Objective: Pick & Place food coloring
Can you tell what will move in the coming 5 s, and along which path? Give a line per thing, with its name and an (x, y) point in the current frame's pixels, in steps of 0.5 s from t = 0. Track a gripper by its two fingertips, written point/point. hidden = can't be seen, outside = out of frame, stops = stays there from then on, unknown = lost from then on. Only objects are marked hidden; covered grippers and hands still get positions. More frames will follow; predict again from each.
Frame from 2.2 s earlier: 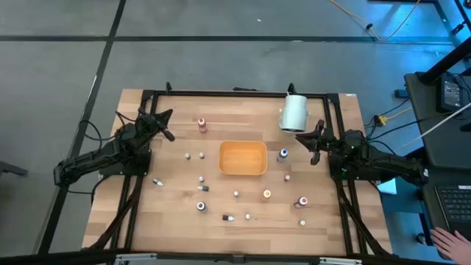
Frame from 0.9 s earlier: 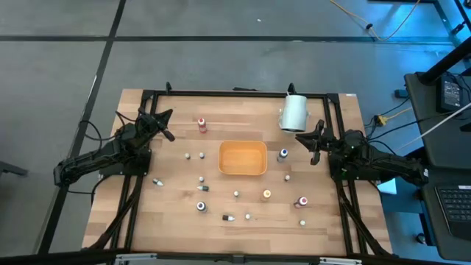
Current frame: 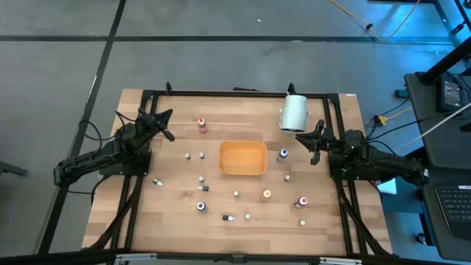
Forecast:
blue food coloring bottle: (282, 155) (282, 155) (282, 155) (282, 155) (282, 155) (282, 155) (282, 155) (282, 155) (277, 151) (270, 144) (263, 137)
robot's right gripper: (295, 137)/(296, 135) (295, 137)/(296, 135) (295, 137)/(296, 135) (296, 135)/(296, 133) (299, 131)/(300, 125) (303, 125)/(304, 116) (287, 150)/(289, 138) (282, 158)/(284, 146) (282, 161)/(283, 150) (281, 157)/(282, 151) (265, 138)/(267, 133)

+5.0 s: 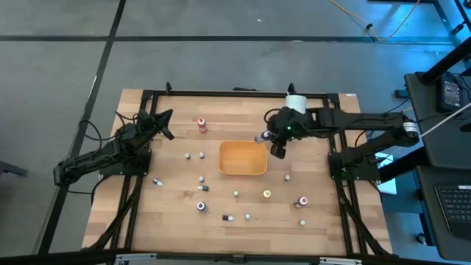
blue food coloring bottle: (263, 137) (255, 151) hidden hidden hidden (257, 151) stops
robot's left gripper: (173, 110)/(173, 110) (174, 112)/(175, 112) (174, 112)/(175, 112) (174, 111)/(175, 112) (171, 107)/(174, 109) (172, 107)/(174, 110) (194, 111)/(197, 116) (207, 98)/(212, 103) (208, 105)/(214, 111) (201, 118)/(208, 124) (200, 120)/(207, 126)
robot's right gripper: (265, 138)/(267, 133) (257, 153)/(258, 147) (256, 153)/(257, 146) (254, 155)/(257, 142) (263, 142)/(266, 127) (276, 125)/(284, 113) stops

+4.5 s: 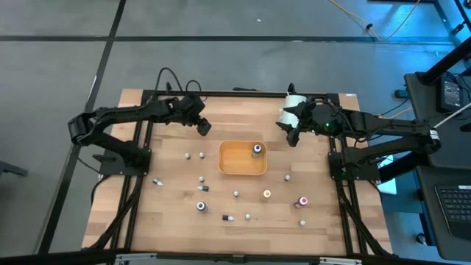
pink food coloring bottle: hidden hidden hidden (202, 126) hidden hidden hidden (202, 126) hidden (228, 130) (240, 143)
robot's left gripper: (201, 118)/(208, 124) (200, 120)/(207, 126) (200, 123)/(203, 126) (200, 123)/(203, 126) (200, 121)/(205, 126) (201, 118)/(207, 123) (201, 118)/(207, 122) (203, 120)/(208, 124) (207, 122)/(211, 126) (234, 123)/(236, 130) (242, 143)/(243, 150)

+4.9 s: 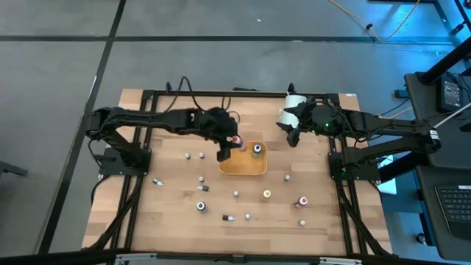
pink food coloring bottle: (239, 143) (243, 146) (247, 149) stops
robot's left gripper: (241, 140)/(241, 147) (249, 144)/(251, 151) (248, 144)/(250, 150) (248, 145)/(250, 152) (248, 145)/(250, 152) (249, 145)/(251, 152) (249, 144)/(251, 152) (250, 139)/(252, 147) (249, 134)/(251, 143) (249, 137)/(251, 146) (245, 140)/(247, 149)
robot's right gripper: (276, 123)/(284, 110) (275, 132)/(280, 119) (275, 133)/(280, 120) (275, 133)/(280, 120) (275, 133)/(280, 120) (276, 134)/(281, 121) (276, 134)/(281, 121) (275, 142)/(277, 126) (297, 183)/(295, 167) (290, 180)/(291, 164) (287, 178)/(289, 163)

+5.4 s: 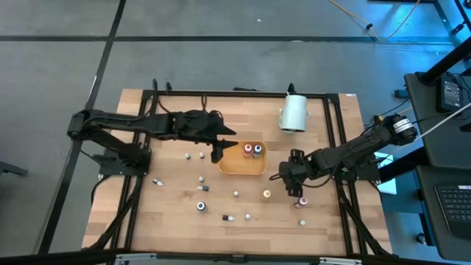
robot's left gripper: (236, 135)/(237, 143) (232, 137)/(234, 145) (232, 137)/(234, 145) (232, 137)/(234, 146) (232, 137)/(234, 146) (229, 133)/(230, 142) (217, 124)/(218, 133) (206, 122)/(209, 130) stops
robot's right gripper: (286, 182)/(287, 170) (286, 184)/(286, 175) (286, 181)/(287, 177) (288, 183)/(288, 177) (288, 182)/(289, 177) (287, 170)/(287, 167) (248, 142)/(248, 139) (229, 149)/(229, 146) (231, 156)/(231, 153) stops

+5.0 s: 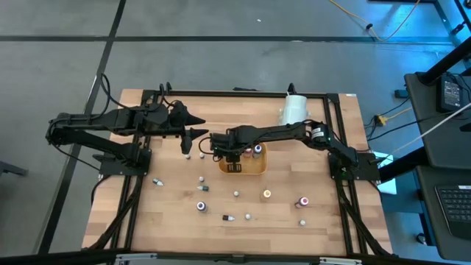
robot's left gripper: (206, 122)/(208, 131) (201, 127)/(204, 135) (196, 133)/(199, 141) (205, 137)/(206, 149) (202, 146)/(203, 157) (202, 148)/(203, 158) (202, 149)/(204, 158) (202, 152)/(203, 158) (203, 154)/(204, 157) (216, 142)/(216, 145) (232, 150)/(233, 153)
robot's right gripper: (230, 157)/(230, 152) (230, 151)/(230, 145) (254, 147)/(256, 139) (267, 147)/(270, 140) (268, 148)/(271, 141) (268, 146)/(271, 139) stops

